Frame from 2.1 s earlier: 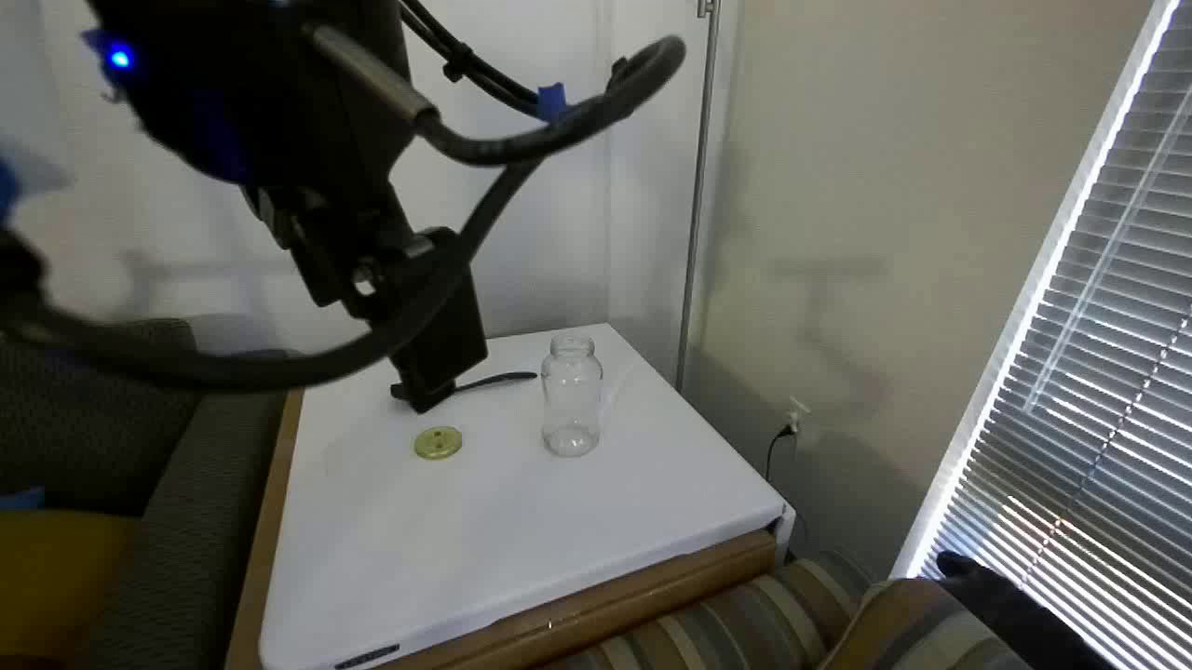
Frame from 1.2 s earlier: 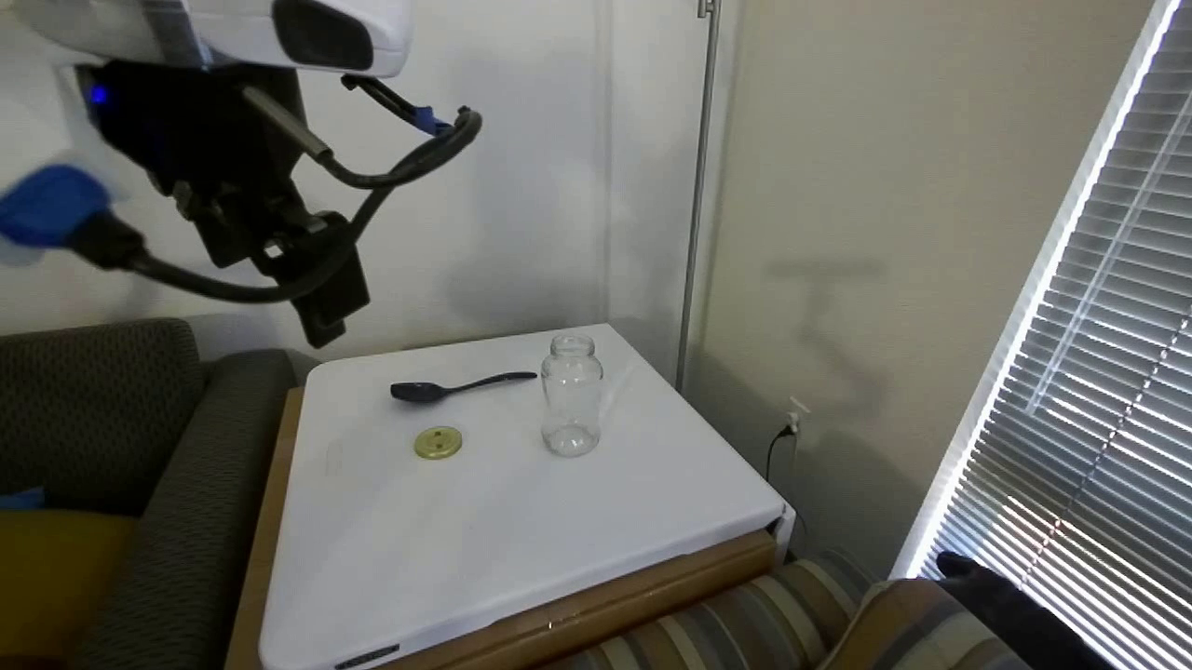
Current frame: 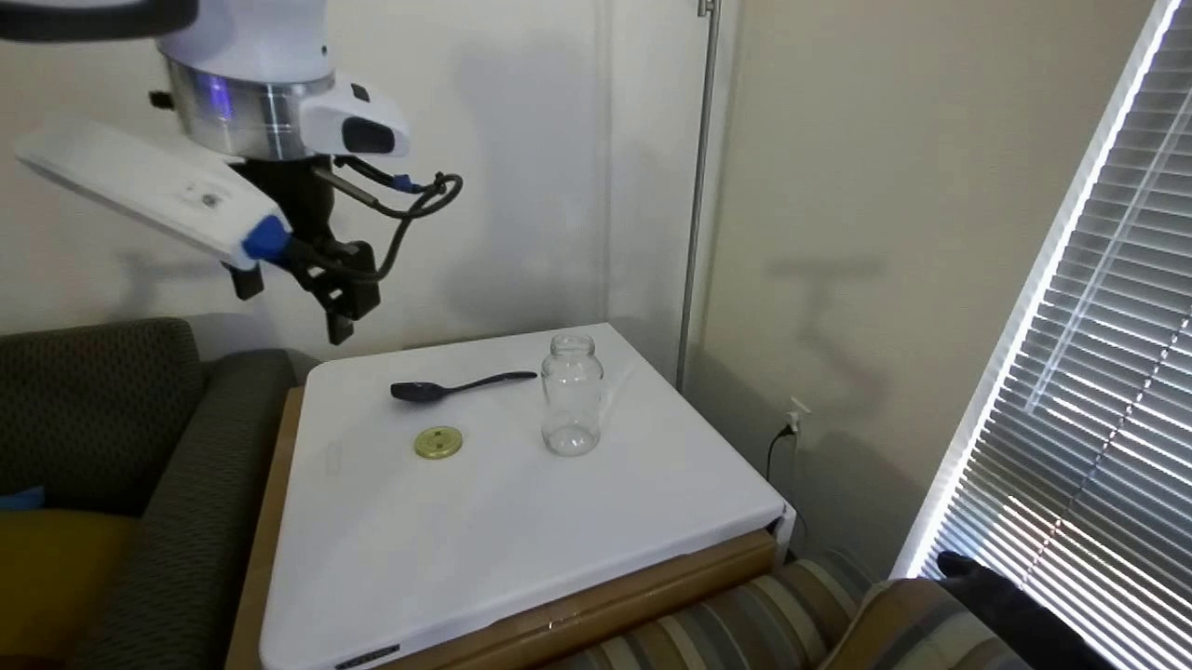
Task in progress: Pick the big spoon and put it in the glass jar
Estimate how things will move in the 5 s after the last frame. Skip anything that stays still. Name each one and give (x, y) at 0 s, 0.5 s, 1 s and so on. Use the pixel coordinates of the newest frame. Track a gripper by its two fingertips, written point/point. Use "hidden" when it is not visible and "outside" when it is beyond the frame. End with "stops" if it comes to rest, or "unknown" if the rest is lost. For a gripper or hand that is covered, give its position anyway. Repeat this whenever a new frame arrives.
gripper: (341, 335)/(256, 297) (370, 340)/(291, 307) (344, 330)/(263, 301) (360, 329)/(287, 302) (392, 332)/(326, 309) (389, 335)/(325, 316) (391, 349)/(334, 333) (385, 371)/(329, 359) (395, 365)/(338, 361) (401, 372)/(346, 375) (426, 379)/(373, 388)

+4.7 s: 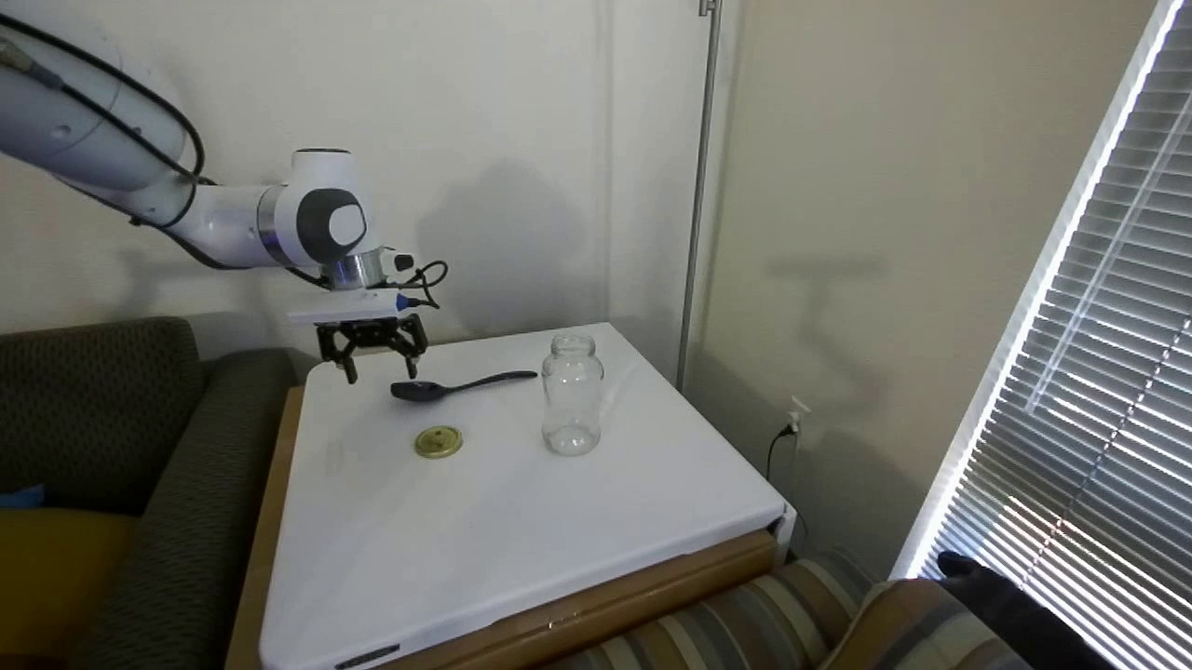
big black spoon: (458, 387) (458, 387) (460, 387) (463, 387) (475, 385) (475, 385) (474, 385) (472, 371) (469, 341) (466, 309) (461, 253)
gripper: (411, 375)/(356, 380) (427, 381)/(374, 392) (422, 382)/(378, 395) (429, 378)/(398, 389) (435, 374)/(409, 384) (436, 373)/(401, 386) (434, 386)/(404, 397) (424, 392)/(416, 395) (416, 369)/(412, 370) (418, 309)/(414, 310) (416, 243)/(413, 244)

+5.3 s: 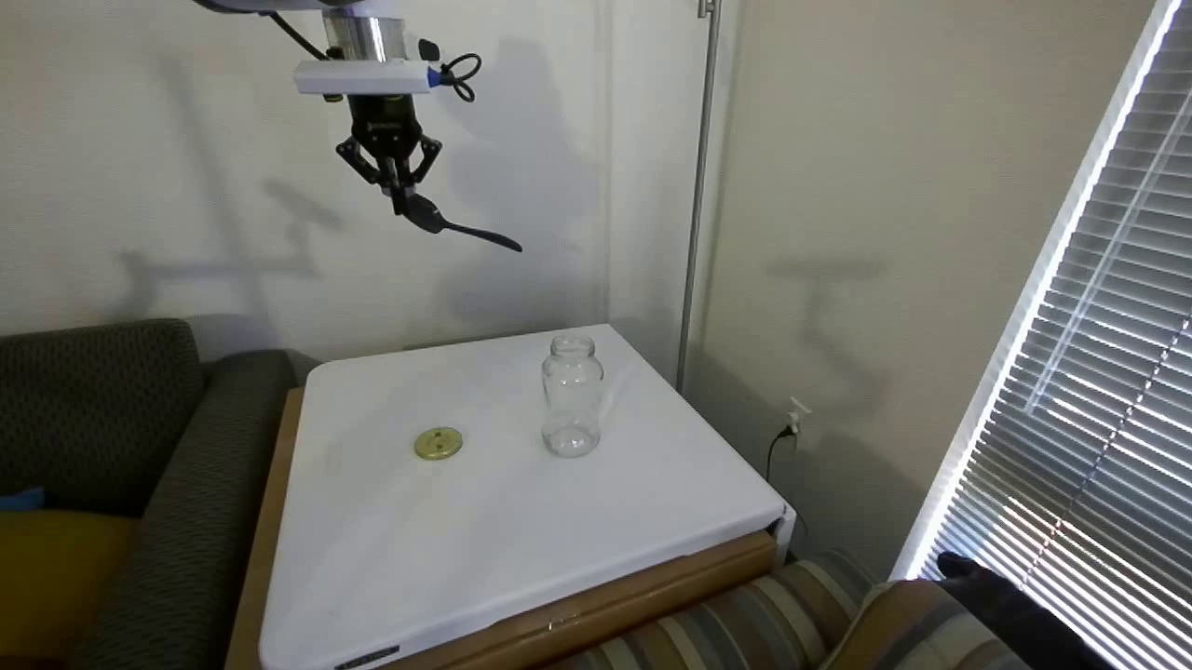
big black spoon: (453, 225) (447, 201) (447, 199) (458, 187) (466, 161) (463, 154) (451, 161) (451, 181) (455, 203) (475, 218) (500, 234)
gripper: (409, 213)/(404, 213) (394, 174)/(389, 174) (395, 172)/(390, 172) (398, 169)/(393, 169) (402, 121)/(398, 121) (392, 110)/(388, 109) (385, 110)/(381, 109) (388, 122)/(385, 121) (401, 140)/(398, 138) (433, 156)/(430, 154) (459, 182)/(456, 179)

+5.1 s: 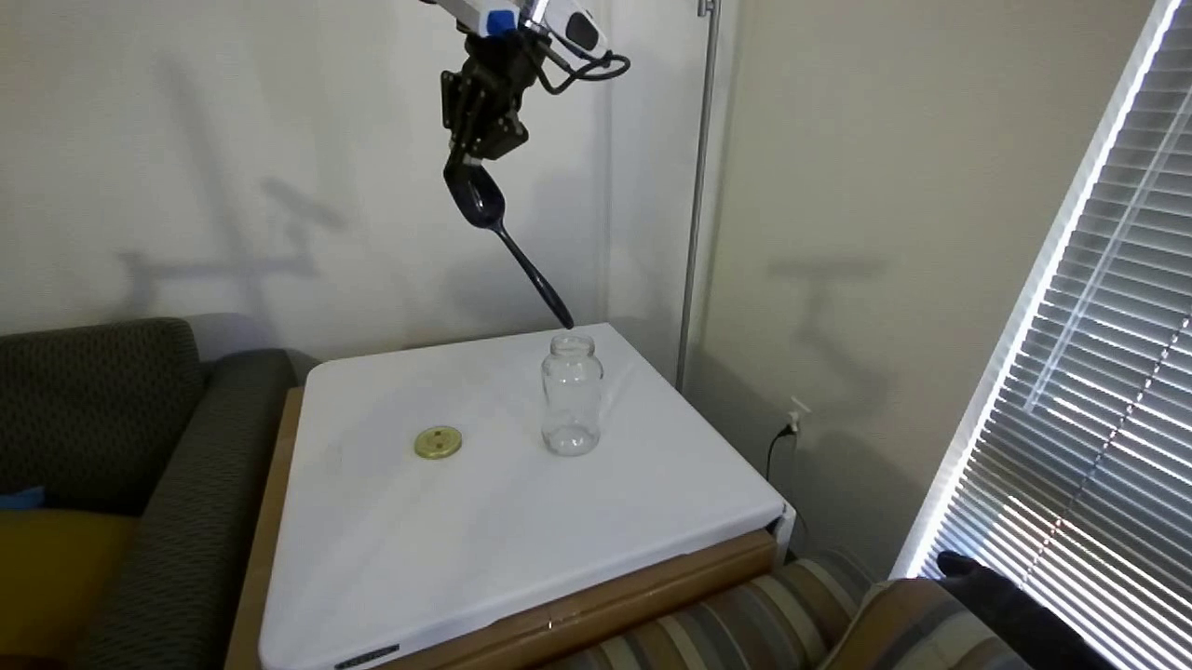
big black spoon: (503, 236) (501, 240) (507, 246) (510, 269) (514, 293) (517, 316) (512, 339) (511, 357) (533, 351) (567, 344) (572, 353)
clear glass jar: (572, 396) (572, 396) (572, 396) (567, 397) (563, 398) (558, 399) (551, 403) (546, 407) (555, 414) (577, 415) (577, 412)
gripper: (459, 184)/(457, 181) (461, 183)/(459, 179) (470, 190)/(468, 187) (480, 202)/(478, 198) (489, 226)/(487, 223) (489, 264)/(488, 260) (486, 295)/(485, 291) (485, 305)/(484, 301) (506, 299)/(505, 295) (548, 288)/(547, 285) (556, 306)/(555, 303)

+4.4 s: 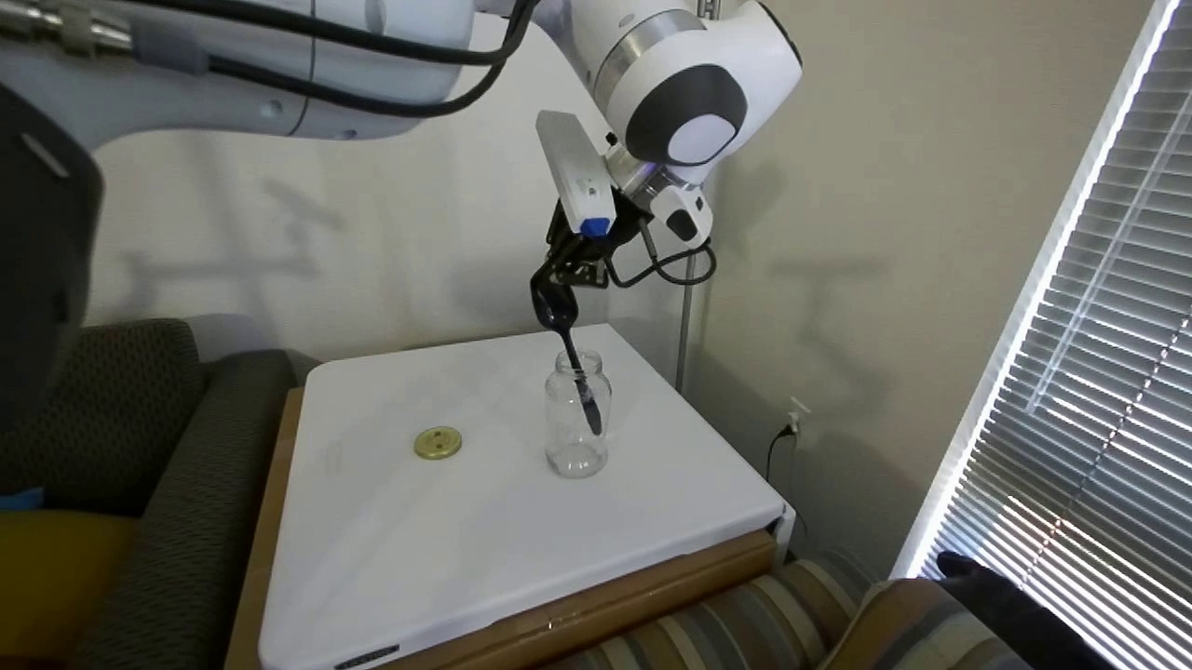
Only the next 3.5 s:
big black spoon: (566, 342) (571, 352) (576, 361) (578, 367) stops
gripper: (542, 290)/(541, 286) (553, 301)/(553, 297) (562, 311)/(562, 307) (563, 313)/(563, 304) (566, 315)/(565, 275) (562, 276)/(554, 230) (518, 192)/(503, 174) (505, 152)/(488, 159)

